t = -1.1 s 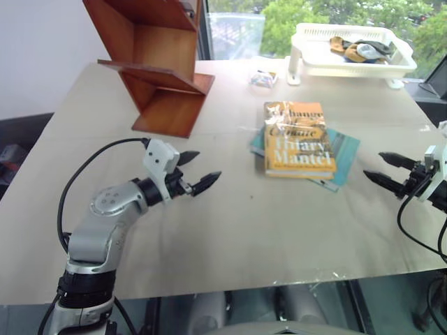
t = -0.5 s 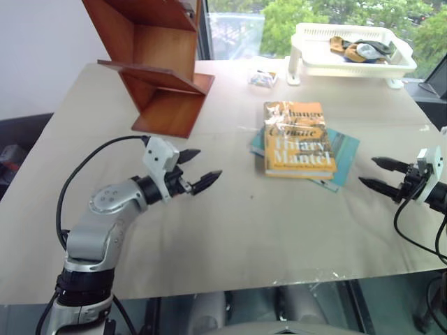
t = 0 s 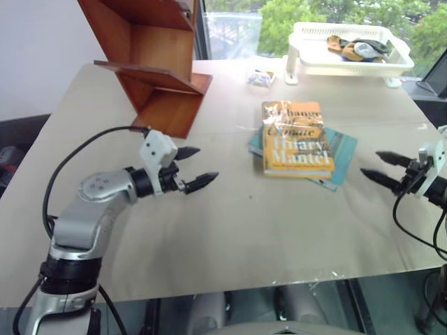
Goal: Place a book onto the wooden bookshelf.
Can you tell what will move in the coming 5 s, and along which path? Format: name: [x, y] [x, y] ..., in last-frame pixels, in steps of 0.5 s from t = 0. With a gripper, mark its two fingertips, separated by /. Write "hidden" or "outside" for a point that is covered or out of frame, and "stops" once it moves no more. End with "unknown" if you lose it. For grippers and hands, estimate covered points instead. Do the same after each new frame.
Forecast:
orange Hilary Mantel book: [295, 138] [293, 139] [289, 140] [265, 162] [252, 182] [252, 182] [244, 181] [227, 177] stops
teal book: [303, 148] [300, 149] [297, 149] [272, 168] [261, 185] [261, 185] [261, 185] [261, 185] [265, 186] stops
left gripper: [200, 149]/[219, 173] [187, 141]/[200, 171] [172, 140]/[180, 175] [172, 142]/[180, 177] [173, 148]/[182, 183] [177, 147]/[184, 182] [175, 149]/[183, 184] [171, 155]/[180, 186] [170, 159]/[180, 179] [198, 190]/[191, 197] [195, 171]/[191, 181]
right gripper: [375, 152]/[360, 169] [359, 144]/[346, 151] [335, 144]/[328, 142] [315, 146]/[303, 156] [310, 153]/[297, 168] [324, 140]/[313, 160] [286, 168]/[287, 200] [267, 166]/[269, 198] [293, 163]/[295, 201] [346, 162]/[347, 214] [407, 166]/[411, 215]

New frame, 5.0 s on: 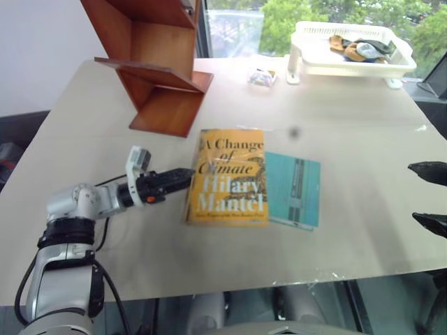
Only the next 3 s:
orange Hilary Mantel book: [229, 177] [232, 152] [235, 120] [238, 89] [222, 63] [194, 60] [168, 60]
left gripper: [195, 171]/[191, 181] [201, 149]/[197, 159] [205, 123]/[199, 133] [209, 98]/[202, 107] [197, 67]/[192, 78] [179, 56]/[176, 69] [162, 50]/[160, 64]
right gripper: [407, 166]/[411, 215] [412, 165]/[417, 212] [421, 157]/[426, 202] [430, 149]/[434, 191] outside outside outside

